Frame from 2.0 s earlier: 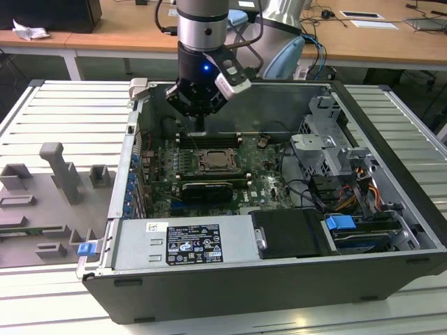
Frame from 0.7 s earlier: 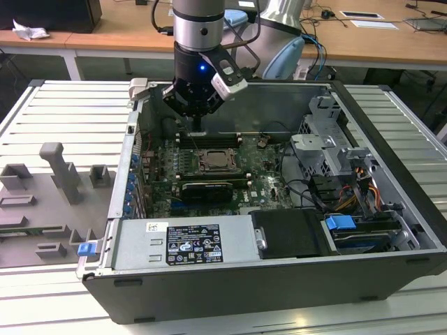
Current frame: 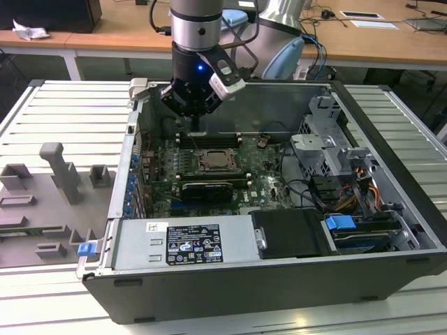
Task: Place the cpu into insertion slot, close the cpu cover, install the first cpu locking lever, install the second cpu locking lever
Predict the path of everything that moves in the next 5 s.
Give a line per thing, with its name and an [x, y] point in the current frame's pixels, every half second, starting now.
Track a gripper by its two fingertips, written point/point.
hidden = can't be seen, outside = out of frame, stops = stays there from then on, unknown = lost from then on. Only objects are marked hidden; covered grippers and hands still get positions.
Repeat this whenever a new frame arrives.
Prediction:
gripper: [195, 133]/[194, 133] [194, 133]/[193, 133] [193, 133]/[193, 133] [193, 133]/[193, 133] [191, 133]/[191, 133] [190, 133]/[190, 133] [190, 133]/[189, 133] [189, 133]/[189, 133] [185, 134]/[184, 134] stops

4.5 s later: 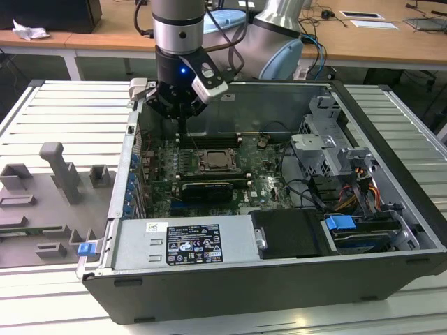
metal CPU locking lever: [193, 142] [198, 142] [203, 143] [208, 143] [213, 144] stops
gripper: [182, 135]/[182, 135] [182, 136]/[182, 136] [182, 133]/[182, 133] [185, 134]/[185, 134] [186, 134]/[186, 134] [189, 135]/[189, 135] [191, 135]/[191, 135] [192, 135]/[192, 135] stops

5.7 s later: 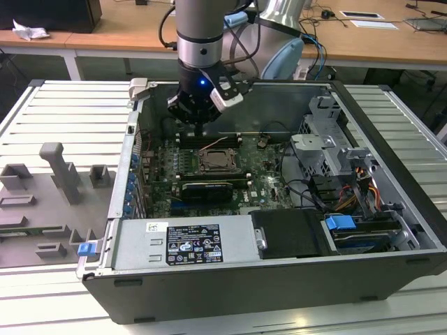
gripper: [199, 138]/[199, 138] [206, 140]/[206, 140] [207, 142]/[207, 142] [210, 141]/[210, 141] [212, 141]/[212, 142] [215, 142]/[215, 142] [220, 143]/[219, 143] [221, 144]/[221, 144] [222, 146]/[222, 146] stops

